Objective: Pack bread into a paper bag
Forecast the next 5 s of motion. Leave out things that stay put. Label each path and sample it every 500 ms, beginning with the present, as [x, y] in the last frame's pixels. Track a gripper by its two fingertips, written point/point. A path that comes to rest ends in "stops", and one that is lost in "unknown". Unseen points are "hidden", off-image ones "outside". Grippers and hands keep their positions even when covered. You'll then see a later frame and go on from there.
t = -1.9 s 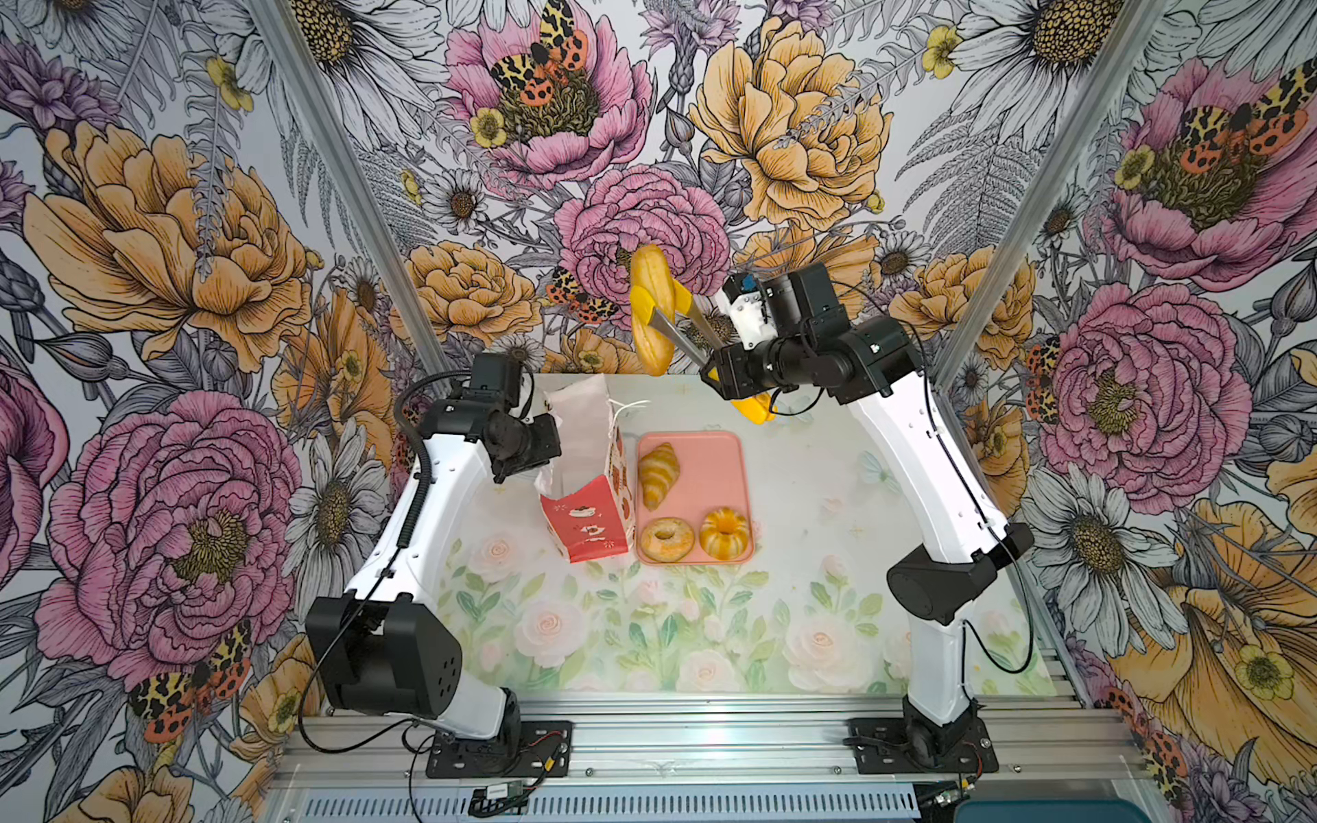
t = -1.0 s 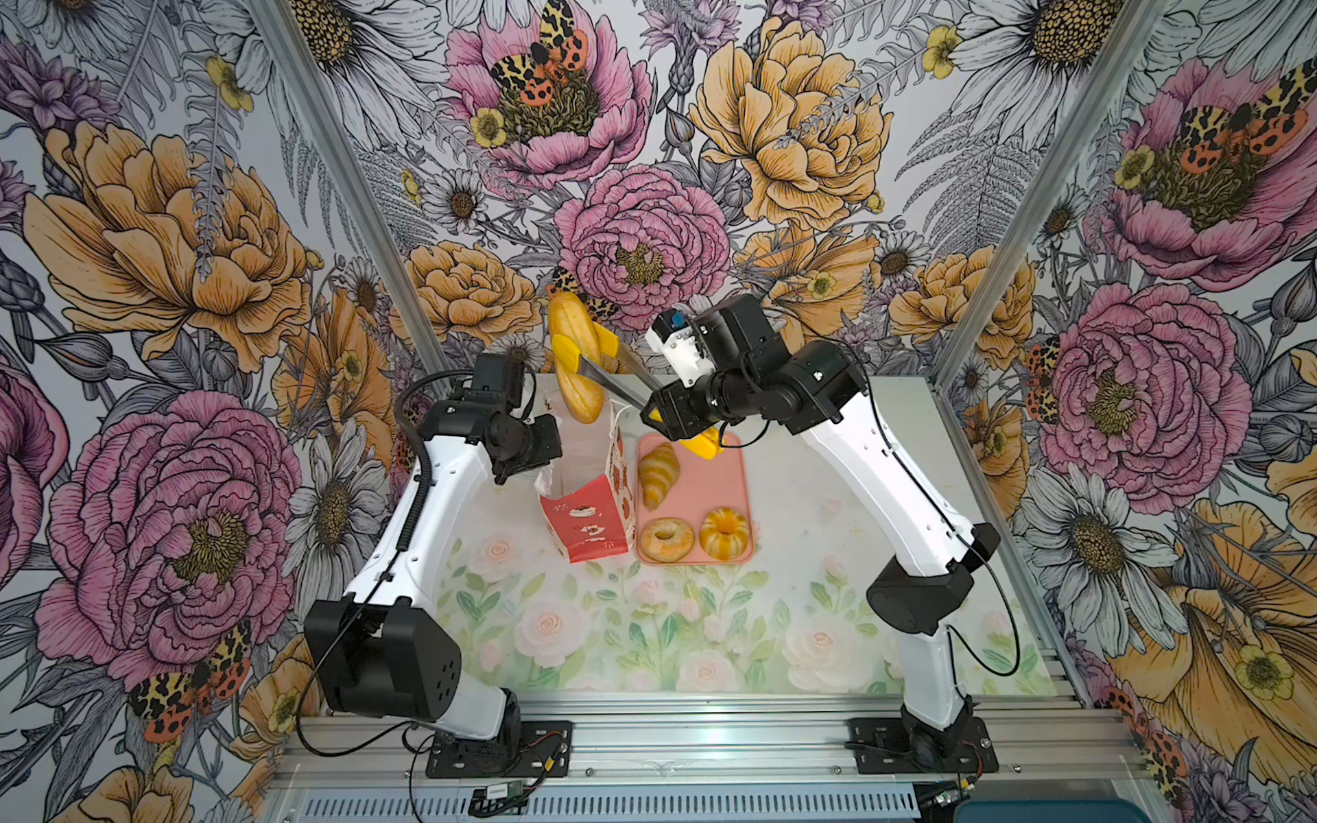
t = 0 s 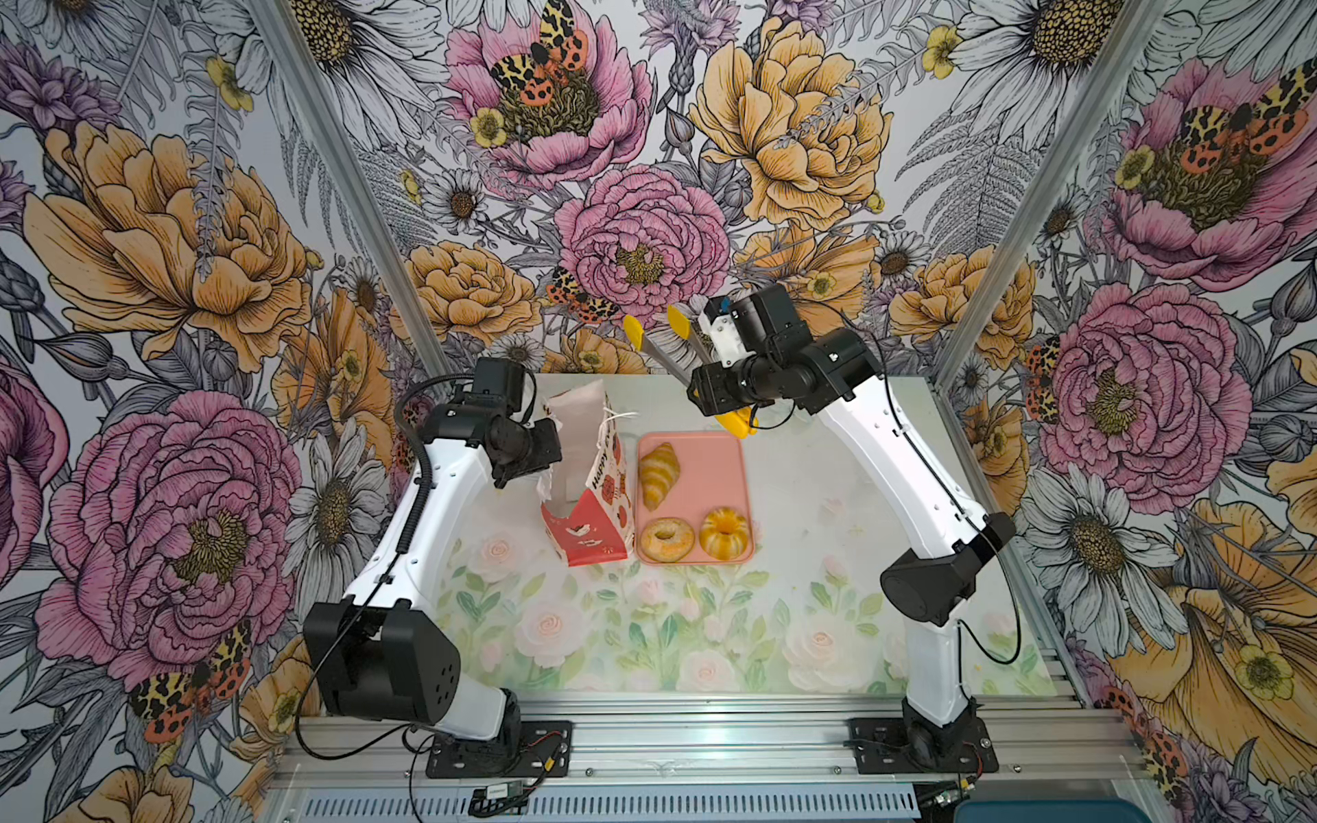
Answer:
croissant: [658, 475] [658, 475] [658, 475] [658, 475] [658, 475] [656, 473] [646, 335] [615, 334] [591, 361] [585, 420] [580, 471]
yellow-tipped metal tongs: [700, 374] [731, 433] [724, 469] [703, 485] [700, 486] [698, 486] [700, 374] [682, 376] [664, 400] [658, 421] [663, 425]
robot's right gripper: [691, 393]/[724, 383] [742, 431]/[775, 427] [720, 479]/[751, 477] [701, 496]/[732, 493] [697, 498]/[722, 496] [696, 496]/[715, 494] [699, 394]/[721, 391] [691, 385]/[715, 379] [663, 422]/[685, 414] [662, 444]/[685, 434] [661, 446]/[691, 434]

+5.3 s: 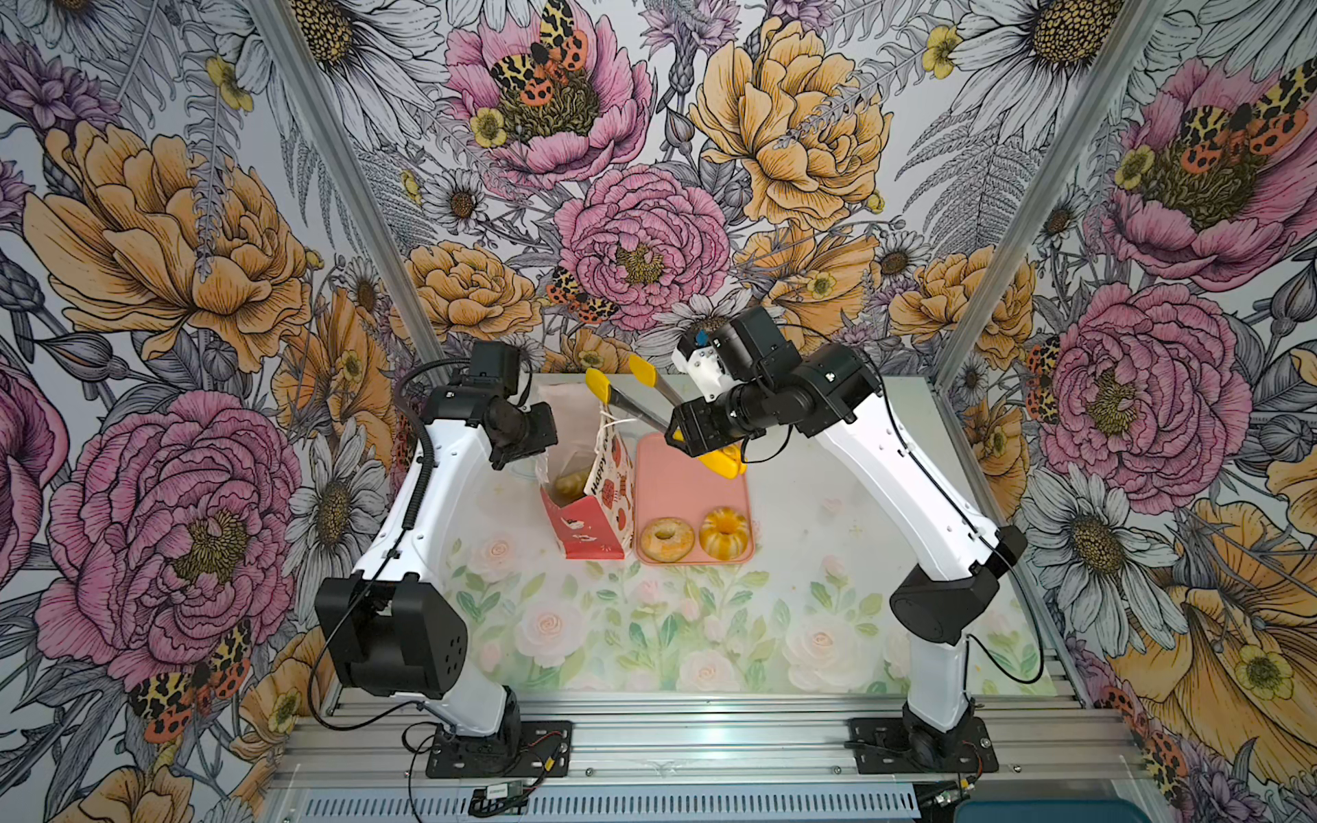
fluted ring bread: [724, 533] [724, 533] [724, 533] [724, 533] [724, 533] [724, 532] [719, 508] [704, 417] [668, 358] [620, 354] [593, 361]
yellow-tipped metal tongs: [671, 420] [739, 432] [763, 518] [771, 552] [766, 557] [761, 562] [755, 546] [742, 454] [712, 403] [674, 403] [654, 407]
robot's right gripper: [670, 437]/[702, 426] [728, 446]/[763, 442] [767, 542]/[803, 540] [763, 565]/[799, 564] [755, 570]/[793, 568] [751, 575]/[789, 573] [750, 565]/[781, 563] [734, 466]/[765, 463] [711, 412]/[741, 407] [672, 420]/[700, 410] [658, 428]/[685, 417]

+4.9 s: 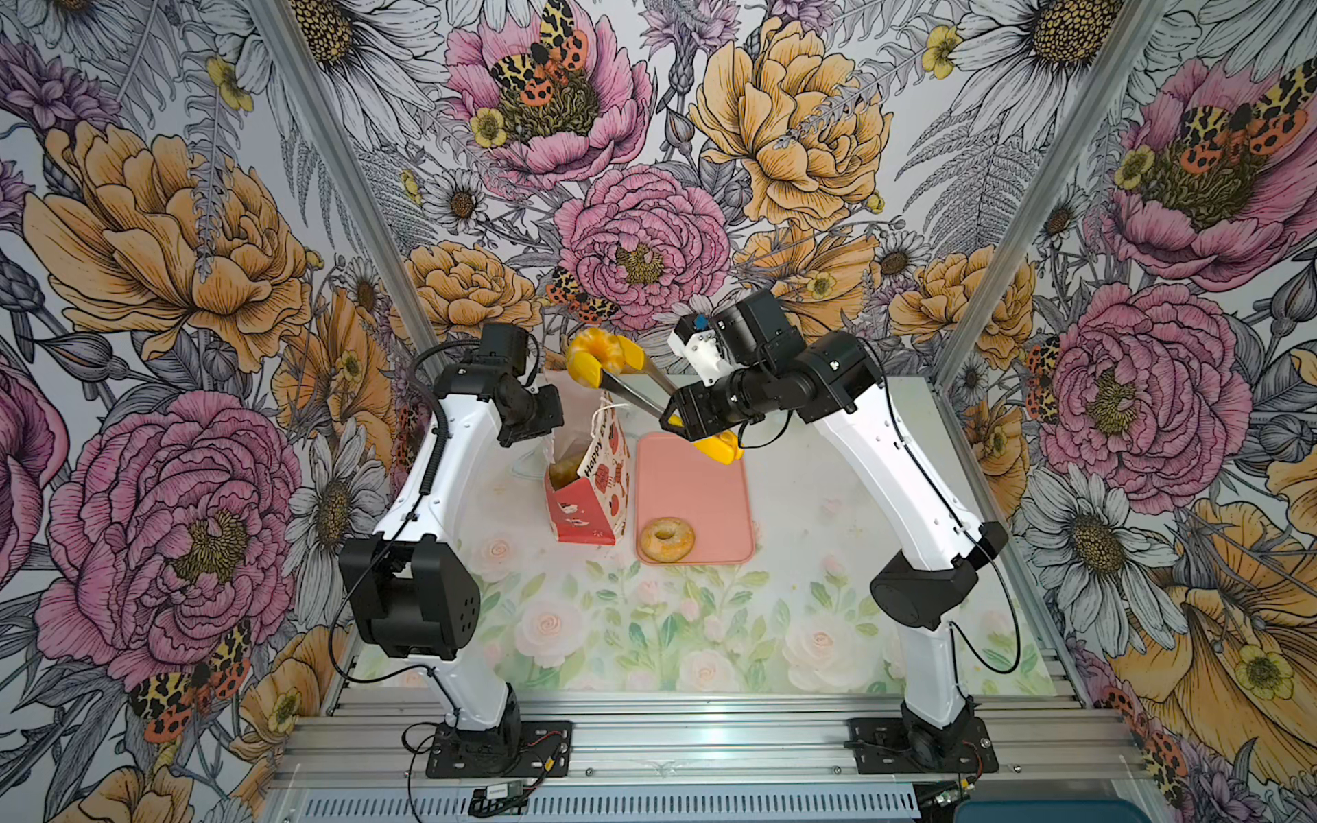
fluted ring bread: [601, 356] [587, 374] [589, 411] [590, 462] stops
yellow-tipped metal tongs: [661, 403] [646, 418] [645, 427] [650, 416] [684, 410] [739, 468] [744, 551] [747, 591] stops
robot's right gripper: [662, 424]/[690, 413] [649, 435]/[676, 424] [645, 448]/[677, 434] [646, 441]/[680, 427] [689, 402]/[726, 394] [732, 500]/[769, 495] [735, 544]/[771, 539] [741, 579]/[795, 576] [737, 594]/[792, 597] [717, 626]/[773, 626] [713, 628]/[768, 628]

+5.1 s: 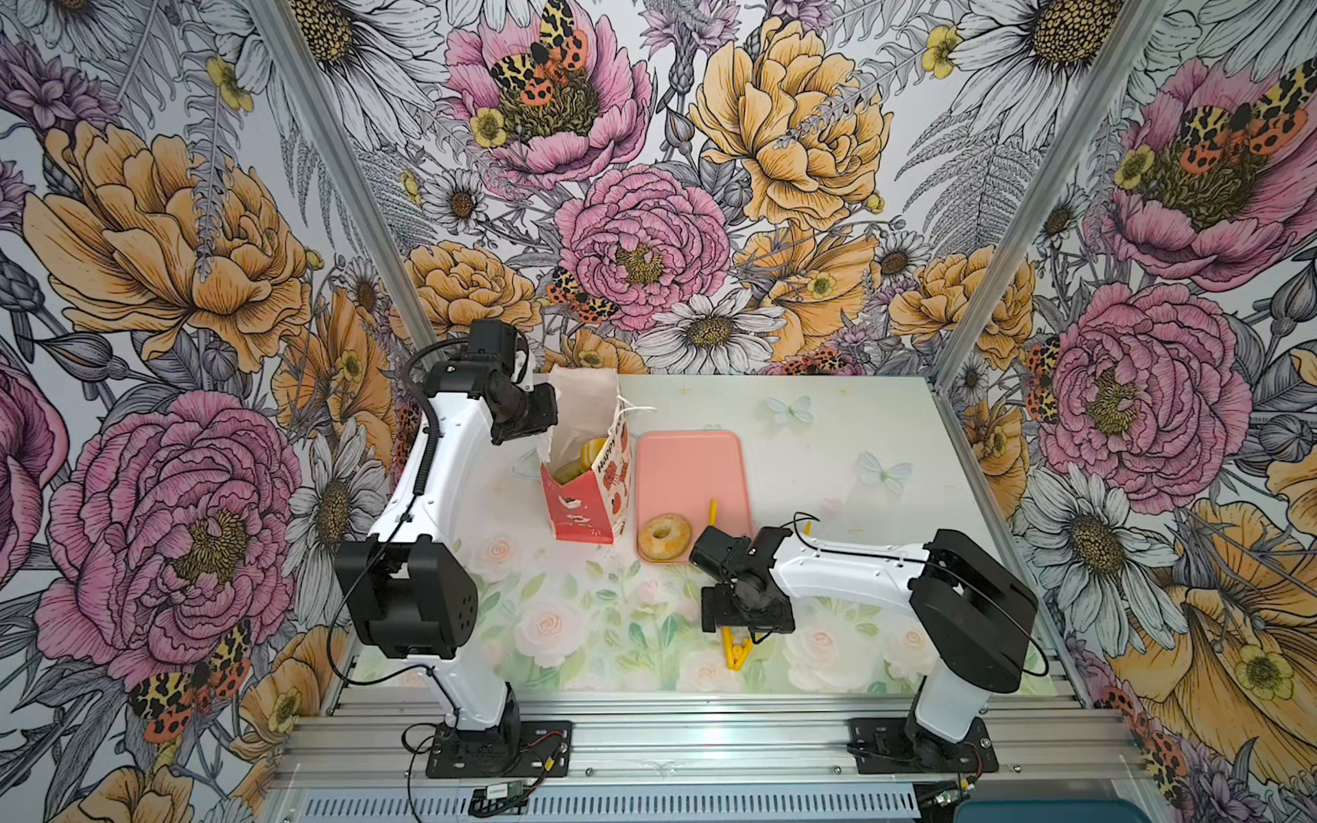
smooth bagel: [663, 537] [663, 537] [663, 537] [663, 537] [663, 537] [663, 537] [663, 537] [663, 537] [663, 534] [665, 521] [667, 510]
yellow-tipped metal tongs: [747, 591] [746, 577] [742, 547] [736, 494] [723, 526] [708, 553] [696, 567] [692, 571] [696, 560] [711, 521] [722, 515]
robot's left gripper: [550, 422]/[550, 422] [550, 422]/[551, 422] [548, 426]/[549, 426] [544, 427]/[544, 427] [535, 429]/[536, 429] [529, 430]/[530, 430] stops
robot's right gripper: [714, 625]/[769, 627] [724, 600]/[777, 604] [730, 586]/[763, 587] [727, 501]/[764, 497] [709, 550]/[747, 541] [695, 580]/[735, 571] [689, 591]/[730, 580] [684, 597]/[723, 586] [686, 585]/[719, 575] [705, 518]/[737, 511] [708, 521]/[749, 511]

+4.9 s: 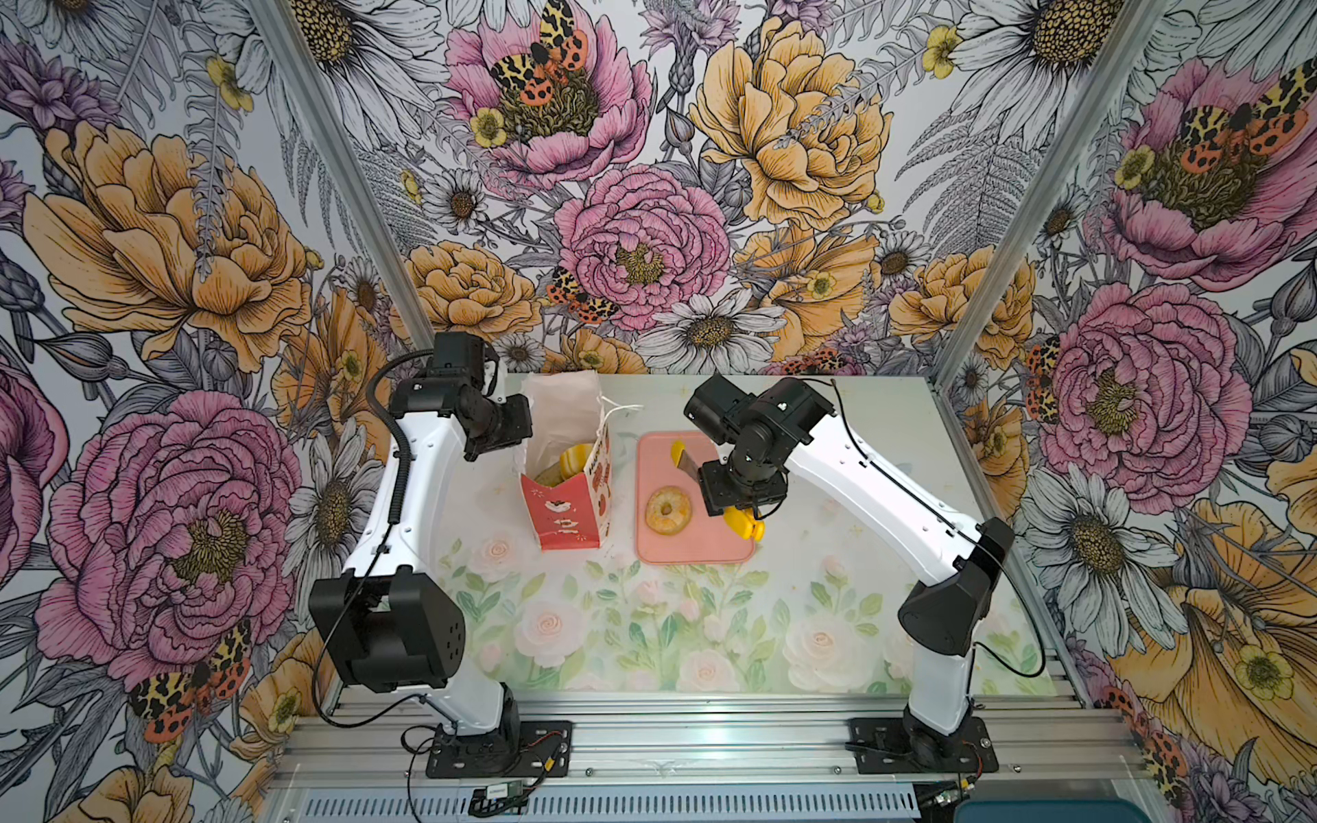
yellow-tipped metal tongs: [722, 490] [720, 594] [718, 599] [718, 599] [718, 597] [718, 591] [720, 581] [715, 542] [709, 522] stops
robot's right gripper: [712, 508]/[751, 499] [697, 525]/[738, 516] [715, 613]/[772, 600] [693, 618]/[749, 608] [698, 632]/[752, 621] [701, 621]/[745, 612] [715, 613]/[753, 603] [705, 548]/[747, 535] [700, 549]/[742, 533] [694, 542]/[734, 529] [692, 546]/[723, 536]

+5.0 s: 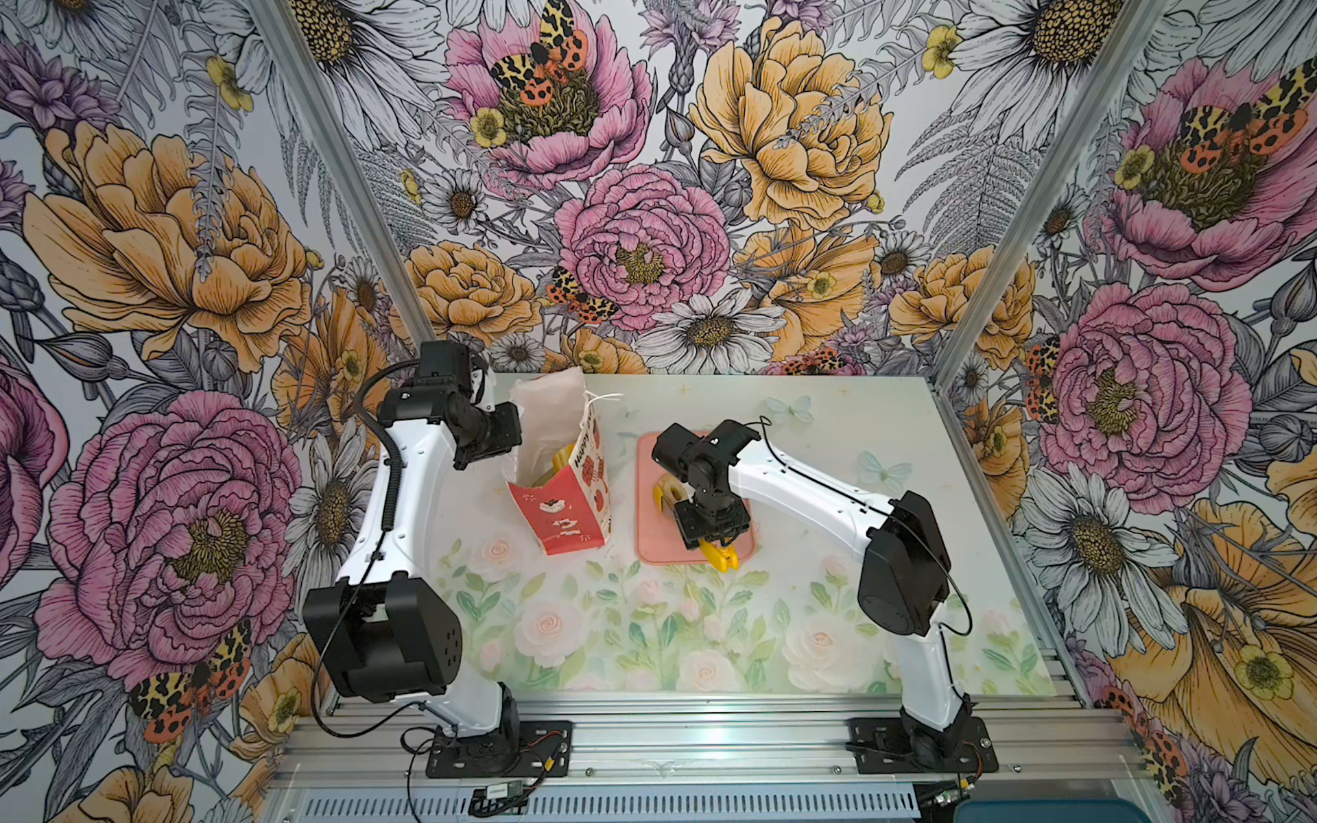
smooth bagel: [677, 496] [664, 423] [671, 350] [628, 350] [586, 350] [566, 370] [570, 451] [555, 453] [543, 455] stops
yellow-tipped metal tongs: [700, 525] [692, 460] [704, 401] [667, 408] [630, 416] [615, 426] [607, 436] [670, 389] [744, 369] [818, 427] [811, 477]
robot's right gripper: [692, 546]/[723, 536] [685, 462]/[719, 455] [693, 425]/[728, 417] [653, 432]/[688, 417] [631, 440]/[666, 422] [615, 456]/[650, 437] [605, 468]/[645, 444] [618, 450]/[659, 429] [748, 363]/[793, 360] [805, 465]/[844, 470] [792, 495]/[828, 502]

